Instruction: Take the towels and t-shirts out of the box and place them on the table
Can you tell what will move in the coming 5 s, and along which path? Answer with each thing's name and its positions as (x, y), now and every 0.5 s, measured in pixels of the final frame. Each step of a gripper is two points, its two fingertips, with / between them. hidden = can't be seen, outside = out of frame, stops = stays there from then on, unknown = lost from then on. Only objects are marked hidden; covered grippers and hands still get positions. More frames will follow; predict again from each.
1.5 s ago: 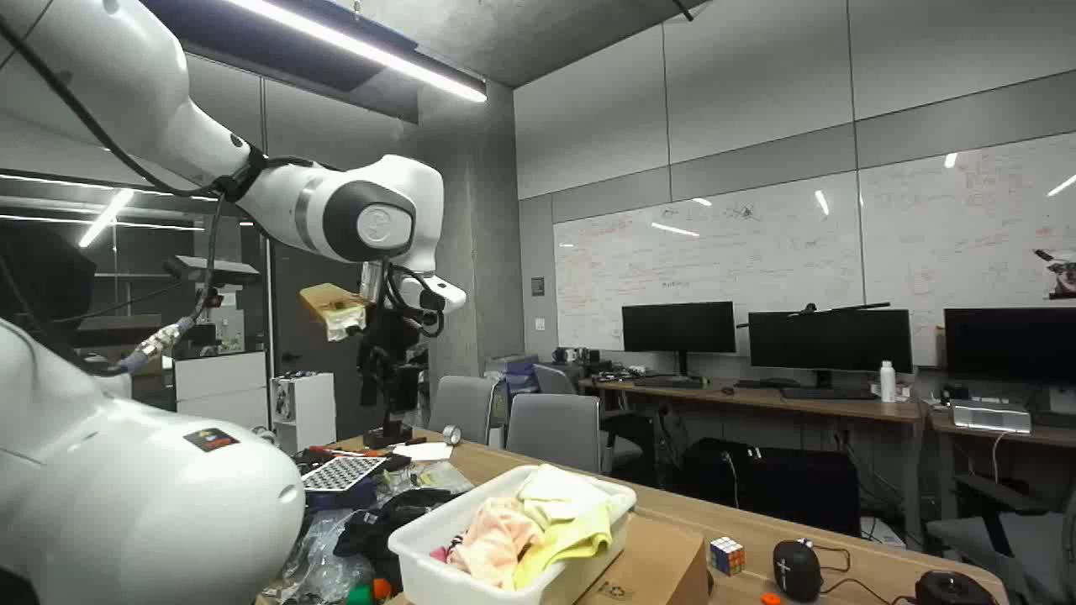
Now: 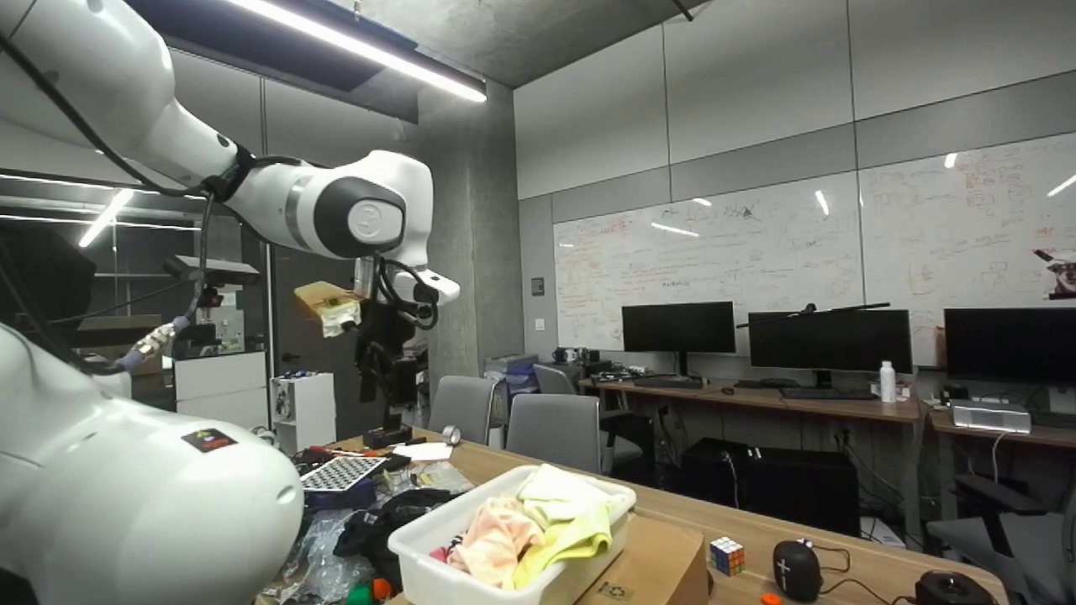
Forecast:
gripper: (395, 428)/(371, 403) (403, 415)/(381, 391) (429, 400)/(410, 378) (474, 392)/(451, 381) (505, 395)/(473, 392) (525, 405)/(484, 404) (536, 418)/(494, 415) (548, 435)/(506, 430) (557, 454)/(516, 447) (559, 484)/(519, 474) (557, 508)/(516, 497)

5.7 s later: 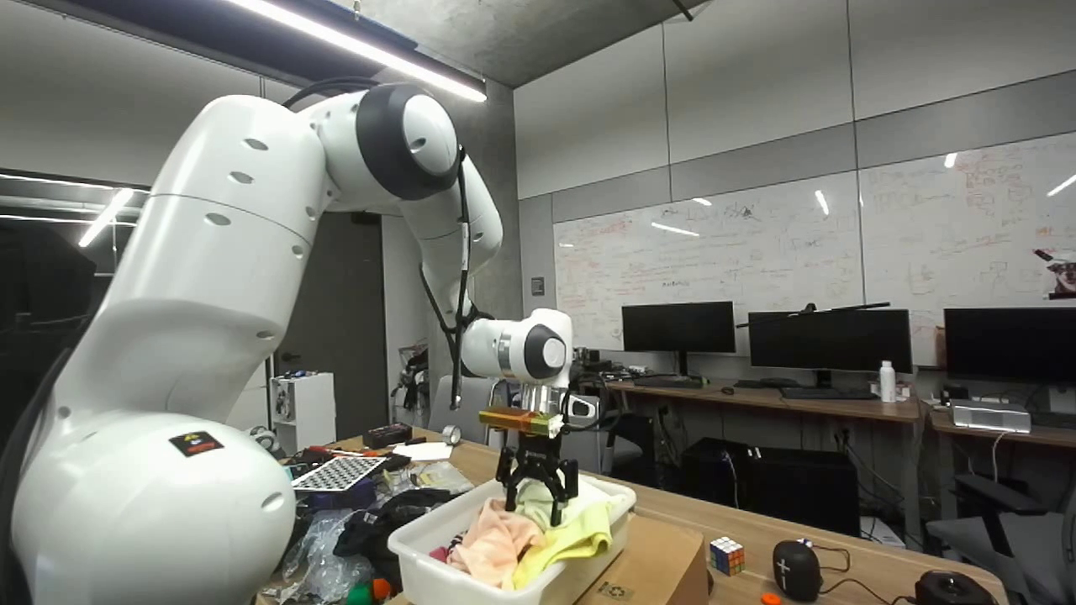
pale green towel: (562, 501) (562, 503) (564, 504) (565, 502) (560, 489) (541, 453) (507, 420) (460, 427) (438, 423) (432, 425) (425, 440)
gripper: (555, 523)/(513, 511) (555, 527)/(513, 515) (544, 525)/(526, 520) (537, 518)/(533, 517) (532, 483)/(528, 482) (512, 430)/(509, 429) (479, 380)/(476, 380) (423, 394)/(421, 393) (393, 402)/(390, 401) (413, 368)/(412, 367) (411, 394)/(409, 393)

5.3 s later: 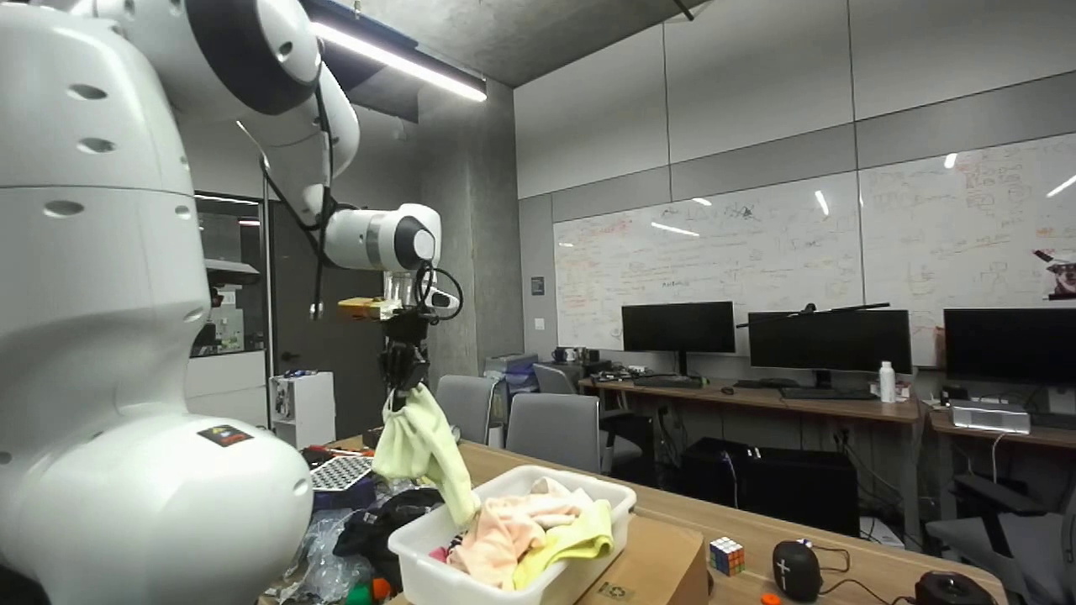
pale green towel: (422, 449) (407, 450) (403, 437) (410, 431) (392, 434) hidden hidden hidden hidden hidden hidden
gripper: (400, 409)/(398, 408) (380, 413)/(377, 412) (386, 394)/(383, 392) (400, 380)/(397, 378) (379, 387)/(376, 386) (369, 401)/(358, 400) (383, 410)/(351, 410) (400, 404)/(366, 407) (406, 399)/(376, 402) (437, 387)/(408, 390) (450, 406)/(415, 410)

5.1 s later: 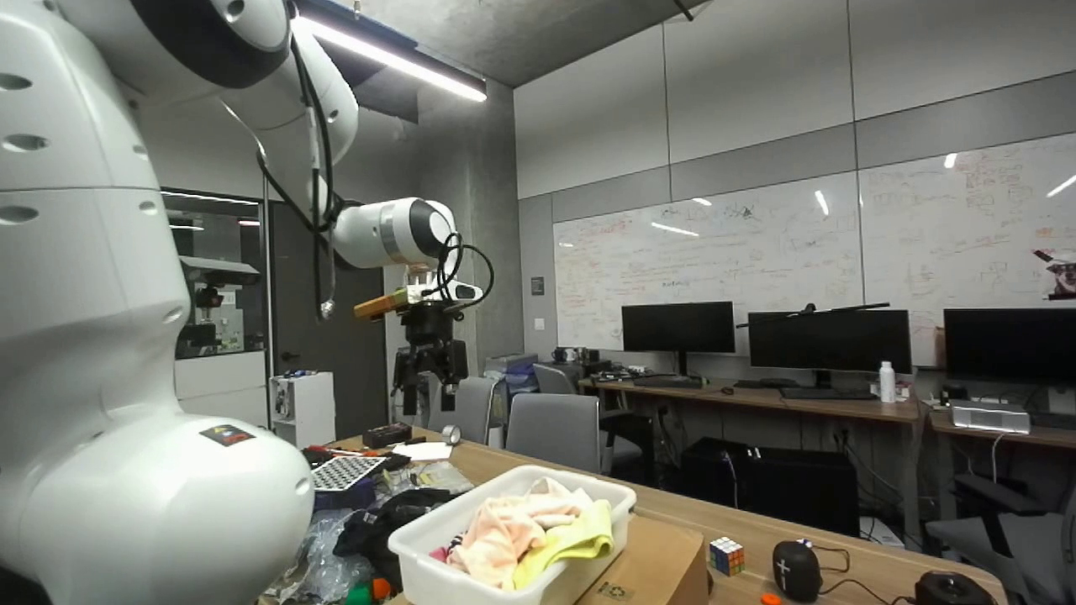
gripper: (449, 409)/(414, 413) (483, 401)/(440, 405) (525, 392)/(480, 393) (544, 411)/(499, 411) (562, 440)/(517, 439) (573, 474)/(527, 470) (575, 508)/(528, 502) (576, 532)/(528, 524) (575, 543)/(526, 535) (564, 551)/(537, 546) (546, 546)/(541, 545)

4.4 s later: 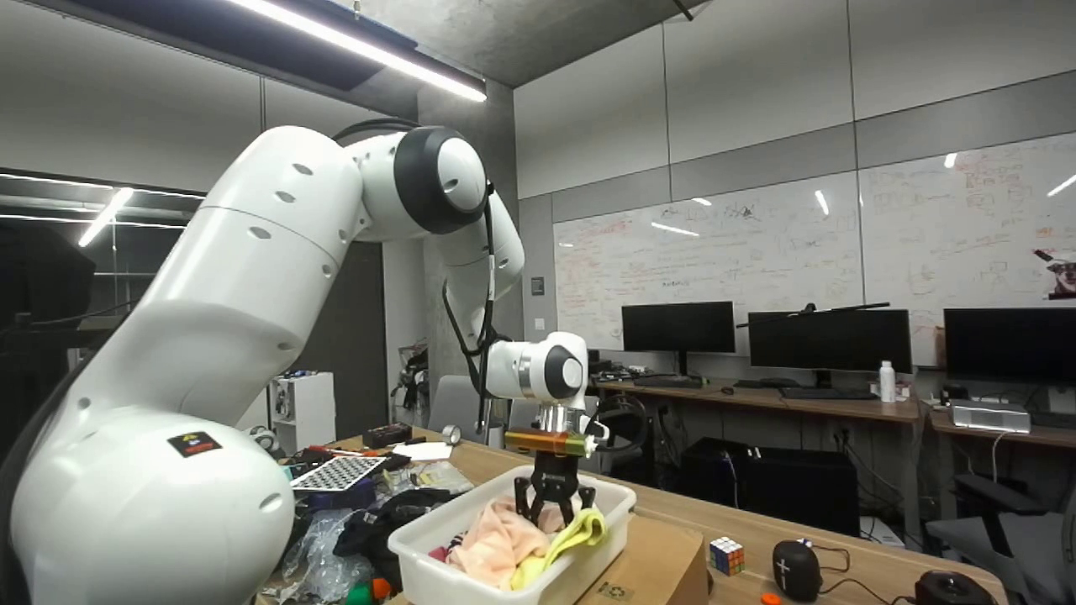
peach towel: (506, 538) (506, 537) (504, 531) (498, 518) (484, 501) (457, 481) (427, 464) (374, 471) (306, 474) (322, 514) (338, 554)
off-white cloth: (557, 523) (556, 520) (549, 507) (534, 486) (507, 457) (479, 435) (441, 420) (370, 426) (318, 471) (316, 516) (314, 561)
gripper: (566, 551)/(534, 545) (548, 548)/(543, 547) (534, 519)/(530, 518) (508, 470)/(504, 469) (474, 418)/(471, 417) (439, 376)/(436, 375) (400, 355)/(398, 354) (341, 363)/(339, 362) (285, 398)/(282, 396) (281, 411)/(280, 409) (309, 409)/(301, 403)

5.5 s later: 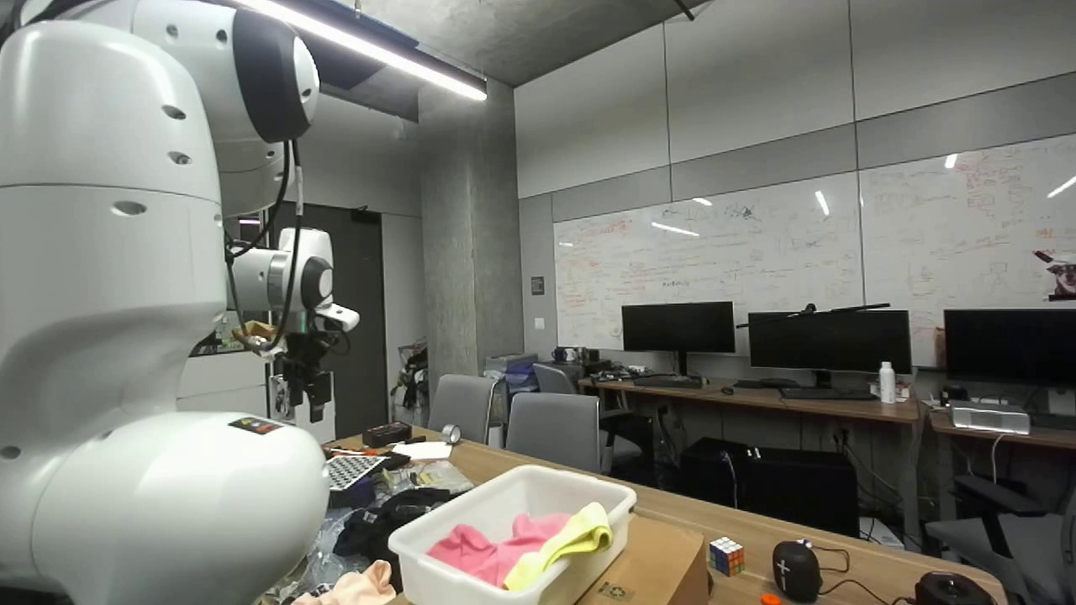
gripper: (317, 418)/(298, 403) (320, 418)/(303, 403) (384, 392)/(370, 376) (486, 354)/(468, 339) (520, 357)/(493, 346) (525, 378)/(490, 371) (537, 397)/(501, 389) (566, 421)/(531, 410) (574, 446)/(542, 432) (585, 469)/(557, 452) (594, 496)/(568, 476)

